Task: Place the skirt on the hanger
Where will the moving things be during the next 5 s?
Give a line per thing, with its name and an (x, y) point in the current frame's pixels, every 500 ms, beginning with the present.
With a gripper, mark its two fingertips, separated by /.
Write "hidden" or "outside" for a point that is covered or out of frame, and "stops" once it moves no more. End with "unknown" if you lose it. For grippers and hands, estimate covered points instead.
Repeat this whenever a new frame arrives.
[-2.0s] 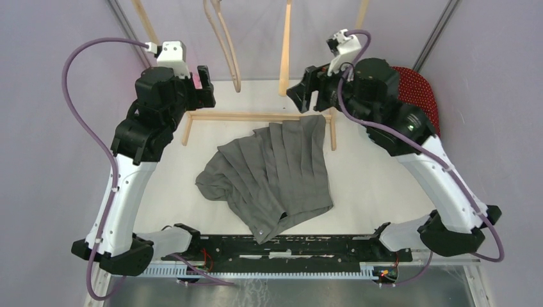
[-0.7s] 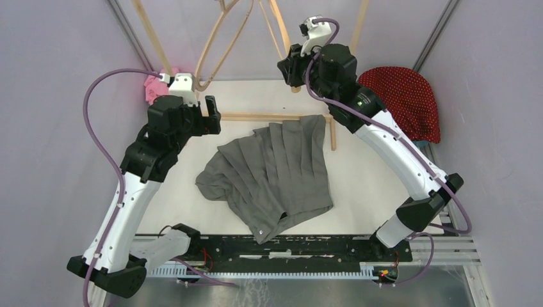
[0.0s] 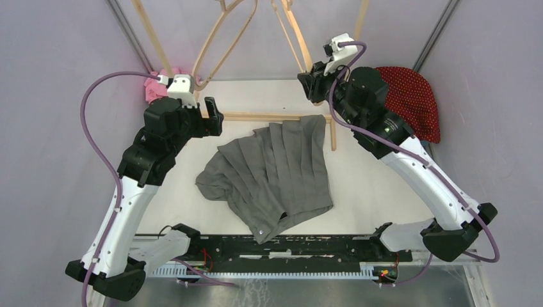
wooden hanger: (297, 47) (305, 91) (289, 169) (270, 183) (273, 181) (273, 168) (266, 171) (263, 176) (257, 179) (251, 178) (251, 171)
robot's left gripper: (195, 114)/(222, 115) (208, 125)/(233, 128) (220, 141)/(241, 146) (229, 149)/(247, 158) (223, 149)/(242, 158) (223, 157)/(242, 165) (224, 157)/(241, 166) (232, 164)/(237, 168) (239, 167)/(247, 179) (238, 167)/(245, 174) (240, 156)/(249, 160)
robot's right gripper: (300, 73)/(305, 71) (319, 118)/(324, 116) (319, 189)/(321, 185) (309, 201)/(309, 198) (308, 197)/(309, 195) (303, 184)/(304, 182) (303, 185)/(303, 183) (300, 184)/(300, 182) (297, 180)/(296, 178) (292, 168)/(292, 164) (306, 154)/(316, 147)

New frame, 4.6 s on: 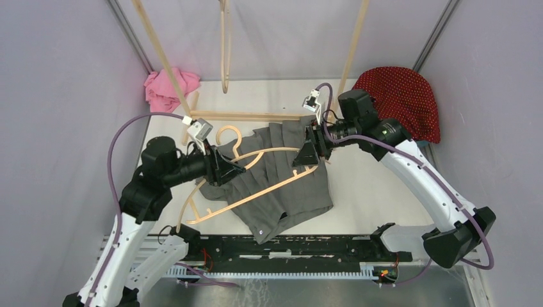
wooden hanger: (250, 176) (251, 170) (262, 183) (277, 210) (278, 209) (283, 210) (288, 208) (295, 208) (313, 215) (336, 226) (339, 237)
robot's left gripper: (238, 162)/(245, 167) (238, 153)/(247, 156) (259, 166)/(265, 172) (274, 182)/(274, 182) (276, 183)/(276, 183) (279, 184)/(279, 184) (280, 181)/(280, 182) (256, 153)/(268, 162) (245, 149)/(259, 156) (254, 184)/(257, 185) (259, 193)/(259, 193)
robot's right gripper: (292, 164)/(296, 159) (310, 154)/(320, 147) (290, 150)/(297, 143) (288, 177)/(292, 170) (294, 188)/(298, 179) (283, 195)/(286, 184) (280, 204)/(280, 202) (281, 202)/(281, 201) (299, 203)/(299, 202) (322, 213)/(323, 211) (326, 227)/(327, 226)

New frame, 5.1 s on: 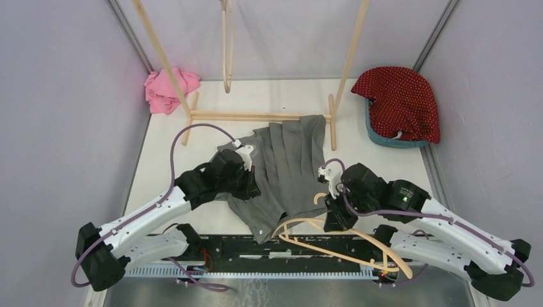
wooden hanger: (339, 240) (332, 235) (325, 228) (321, 220) (323, 218) (325, 220) (326, 222) (327, 224) (325, 227) (318, 212) (306, 203)
gray pleated skirt: (270, 176) (269, 173) (268, 170) (267, 167) (267, 166) (267, 166) (267, 166) (267, 165) (268, 163) stops
robot's left gripper: (260, 193)/(260, 193) (261, 192)/(261, 192) (261, 198)/(261, 198) (249, 209)/(249, 209) (248, 208)/(263, 211) (246, 209)/(260, 212) (251, 208)/(255, 209) (253, 203)/(253, 203) (267, 185)/(267, 185) (271, 180)/(271, 180) (270, 179)/(270, 179)
robot's right gripper: (325, 229)/(325, 228) (321, 227)/(322, 226) (314, 214)/(314, 213) (310, 202)/(311, 201) (312, 203)/(313, 202) (315, 204)/(316, 203) (317, 206)/(318, 205) (316, 209)/(317, 208) (313, 214)/(314, 213) (307, 198)/(308, 198) (289, 192)/(290, 191)

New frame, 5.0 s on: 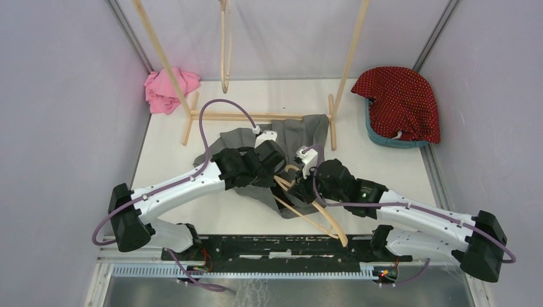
wooden hanger: (305, 203) (301, 203) (298, 204) (297, 204) (296, 206) (296, 208) (292, 207) (291, 201) (286, 198) (278, 192) (277, 177)
gray pleated skirt: (271, 162) (271, 163) (271, 163) (271, 164) (271, 165) (270, 165) (267, 167) (269, 165) (272, 161) (274, 156) (271, 149)
robot's left gripper: (270, 179)/(270, 179) (272, 178)/(272, 178) (263, 176)/(275, 178) (245, 177)/(271, 180) (245, 181)/(268, 174) (245, 188)/(266, 176) (250, 191)/(270, 179) (264, 179)/(269, 175) (273, 168)/(276, 165) (264, 164)/(268, 161) (263, 146)/(267, 143)
robot's right gripper: (288, 191)/(289, 191) (279, 194)/(280, 193) (277, 192)/(278, 191) (277, 190)/(277, 189) (277, 196)/(277, 195) (276, 198)/(277, 196) (273, 197)/(273, 196) (272, 193)/(273, 192) (278, 190)/(281, 185) (312, 169)/(320, 164) (303, 200)/(310, 195)

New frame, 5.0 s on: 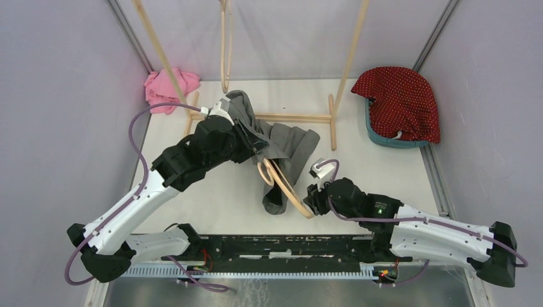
wooden hanger: (277, 177) (280, 177) (283, 174) (284, 172) (282, 172) (274, 167) (268, 164) (268, 163) (265, 165) (256, 178) (251, 196)
gray pleated skirt: (271, 149) (271, 146) (271, 141) (270, 140) (268, 139) (260, 138) (255, 138) (255, 138) (255, 139) (255, 154) (253, 169)
robot's left gripper: (263, 146)/(267, 143) (270, 143)/(273, 141) (274, 131)/(277, 128) (275, 130)/(278, 128) (273, 129)/(277, 127) (254, 120)/(258, 118) (249, 120)/(252, 118) (248, 119)/(252, 116) (248, 117)/(251, 115) (230, 133)/(233, 130) (221, 171)/(223, 167)
robot's right gripper: (304, 200)/(310, 195) (290, 200)/(296, 195) (291, 200)/(298, 195) (292, 191)/(301, 186) (294, 186)/(294, 186) (303, 186)/(303, 186) (300, 193)/(300, 193) (296, 196)/(296, 196) (296, 196)/(296, 196) (300, 198)/(300, 198) (298, 210)/(298, 210)

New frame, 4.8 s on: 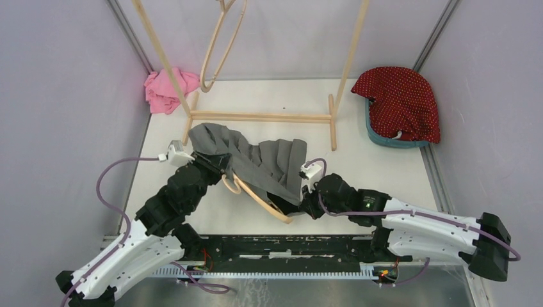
wooden hanger: (250, 192) (251, 201) (252, 211) (253, 219) (255, 218) (255, 218) (255, 218) (255, 218) (255, 221) stops
gray pleated skirt: (254, 167) (253, 172) (252, 177) (251, 181) (247, 179) (246, 177) (246, 177) (246, 177) (243, 179) stops
robot's left gripper: (226, 156)/(228, 153) (215, 181)/(222, 171) (206, 186)/(217, 171) (224, 175)/(239, 165) (269, 214)/(281, 216) (274, 223)/(287, 231) (284, 225)/(289, 229) (282, 227)/(287, 231) (283, 228)/(283, 228) (281, 226)/(281, 226) (277, 227)/(280, 230)

